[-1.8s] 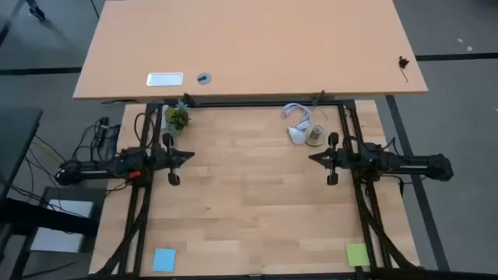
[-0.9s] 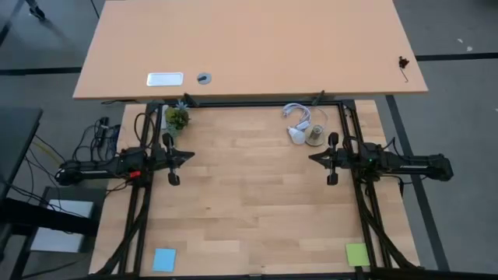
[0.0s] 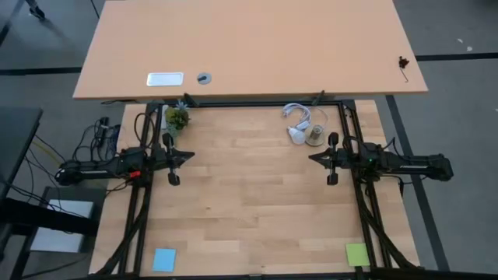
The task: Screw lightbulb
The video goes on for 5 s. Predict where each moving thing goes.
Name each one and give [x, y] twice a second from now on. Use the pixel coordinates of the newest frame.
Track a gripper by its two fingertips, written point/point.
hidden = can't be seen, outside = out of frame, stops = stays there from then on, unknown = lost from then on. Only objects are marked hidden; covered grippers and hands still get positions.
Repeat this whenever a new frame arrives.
white light bulb: [296, 135] [296, 135] [296, 135] [296, 135] [296, 135] [296, 135] hidden hidden [240, 166] [222, 169] [208, 189]
robot's left gripper: [195, 155]/[195, 155] [195, 155]/[195, 155] [202, 159]/[202, 159] [222, 153]/[222, 155] [259, 141]/[261, 149] [284, 139]/[286, 145] [301, 129]/[304, 134] [300, 132]/[301, 133] [295, 142]/[295, 142] [274, 154]/[274, 154] [249, 160]/[249, 160]

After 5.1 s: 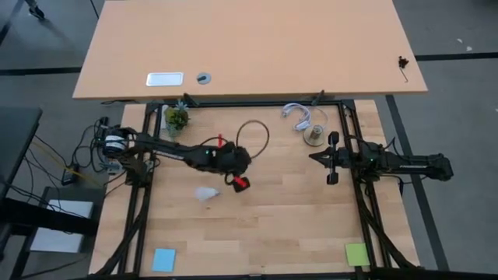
white light bulb: [206, 194] [226, 212] [251, 201] [249, 173] hidden hidden [209, 196] [222, 211] [243, 207] [250, 192] [236, 185]
metal lamp socket base: [314, 135] [314, 135] [314, 135] [314, 135] [314, 135] [314, 135] [311, 138] [298, 148] [293, 154] [288, 156] [279, 159]
bundled white power cord: [298, 116] [298, 116] [298, 116] [298, 116] [298, 116] [298, 116] [297, 116] [294, 117] [291, 117] [289, 118] [286, 119]
robot's left gripper: [247, 168]/[247, 168] [246, 192]/[247, 196] [251, 192]/[251, 194] [252, 184]/[252, 187] [248, 178]/[248, 179] [249, 180]/[249, 180] [248, 179]/[248, 179] [248, 179]/[248, 179] [244, 180]/[244, 180] [239, 181]/[239, 181] [239, 181]/[239, 181]
robot's right gripper: [309, 156]/[309, 155] [309, 156]/[309, 155] [311, 151]/[311, 150] [313, 137]/[314, 136] [310, 127]/[311, 126] [315, 128]/[316, 128] [315, 134]/[317, 133] [294, 147]/[295, 146] [296, 148]/[297, 147] [283, 154]/[283, 154] [261, 162]/[261, 162]

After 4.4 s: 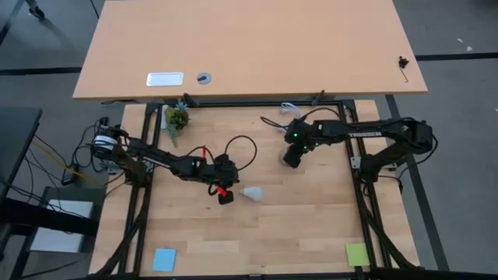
white light bulb: [253, 194] [239, 186] [225, 179] [211, 172] [223, 194] [226, 213] [236, 232] [261, 235] [273, 219] [276, 211] [277, 207]
metal lamp socket base: [289, 156] [280, 159] [271, 162] [262, 165] stops
robot's left gripper: [239, 181]/[239, 181] [239, 181]/[239, 181] [235, 182]/[235, 182] [199, 165]/[199, 165] [214, 183]/[214, 183] [209, 202]/[209, 202] [216, 219]/[216, 219] [229, 217]/[229, 217] [231, 212]/[231, 212] [231, 210]/[231, 210] [233, 206]/[233, 206]
robot's right gripper: [288, 153]/[289, 153] [263, 162]/[263, 161] [261, 159]/[261, 157] [264, 178]/[264, 171] [252, 192]/[253, 185] [253, 197]/[253, 190] [256, 205]/[255, 198] [264, 219]/[266, 212] [274, 224]/[276, 210] [276, 216]/[277, 200] [281, 215]/[278, 198]

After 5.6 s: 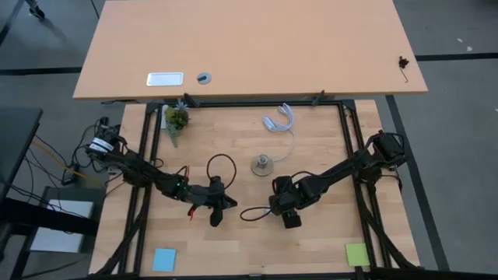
white light bulb: [277, 207] [264, 196] [262, 197] [262, 198] [261, 198] [261, 197] [262, 194] [263, 190] [265, 188] [263, 180] [262, 179]
robot's left gripper: [237, 203]/[237, 205] [248, 200]/[249, 209] [251, 193]/[252, 204] [253, 197]/[252, 208] [255, 197]/[254, 208] [255, 199]/[254, 205] [257, 194]/[257, 201] [260, 191]/[260, 199] [261, 188]/[261, 196] [261, 179]/[261, 187] [261, 182]/[261, 191]
robot's right gripper: [281, 213]/[278, 198] [267, 201]/[264, 184] [265, 201]/[262, 184] [264, 204]/[260, 187] [261, 205]/[257, 188] [261, 206]/[257, 188] [269, 199]/[266, 180] [281, 192]/[284, 175] [268, 196]/[270, 182] [261, 194]/[262, 176] [257, 189]/[260, 169]

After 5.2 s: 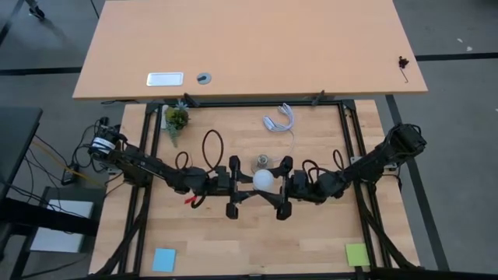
white light bulb: [263, 180] [264, 180] [270, 170] [268, 156] [268, 148] [268, 147] [269, 146] [269, 146] [269, 147] [271, 156] [270, 159]
metal lamp socket base: [262, 165] [262, 165] [262, 165] [262, 165] [262, 165] [263, 164] [264, 164] [264, 163] [266, 166] [266, 175] [265, 177]
bundled white power cord: [280, 121] [280, 121] [280, 121] [280, 121] [280, 121] [280, 121] [280, 121] [280, 121] [280, 122] [287, 146] [288, 150]
robot's left gripper: [261, 182]/[261, 190] [261, 181]/[261, 191] [261, 179]/[262, 190] [254, 169]/[256, 176] [256, 160]/[261, 169] [259, 155]/[265, 167] [263, 155]/[267, 165] [263, 158]/[267, 167] [265, 160]/[268, 167] [268, 170]/[269, 178] [265, 170]/[265, 179]
robot's right gripper: [256, 189]/[258, 170] [256, 187]/[258, 172] [264, 177]/[268, 162] [262, 161]/[267, 149] [264, 154]/[269, 143] [264, 153]/[269, 142] [264, 152]/[269, 142] [264, 152]/[269, 142] [264, 153]/[269, 142] [265, 164]/[269, 153] [266, 166]/[268, 154]

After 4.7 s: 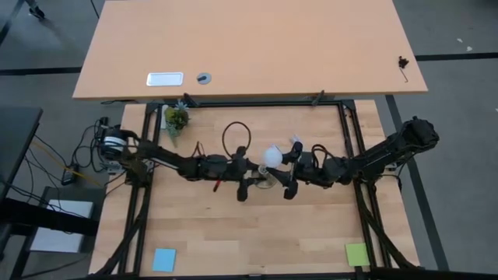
white light bulb: [272, 158] [269, 160] [266, 159] [263, 158] stops
bundled white power cord: [289, 152] [287, 149] [286, 146] stops
robot's right gripper: [266, 167]/[269, 155] [264, 168]/[266, 156] [262, 167]/[265, 155] [257, 164]/[261, 152] [258, 168]/[261, 156] [258, 166]/[262, 154] [257, 166]/[261, 154] [256, 167]/[260, 155] [257, 164]/[262, 152] [256, 167]/[260, 155] [255, 166]/[258, 156]

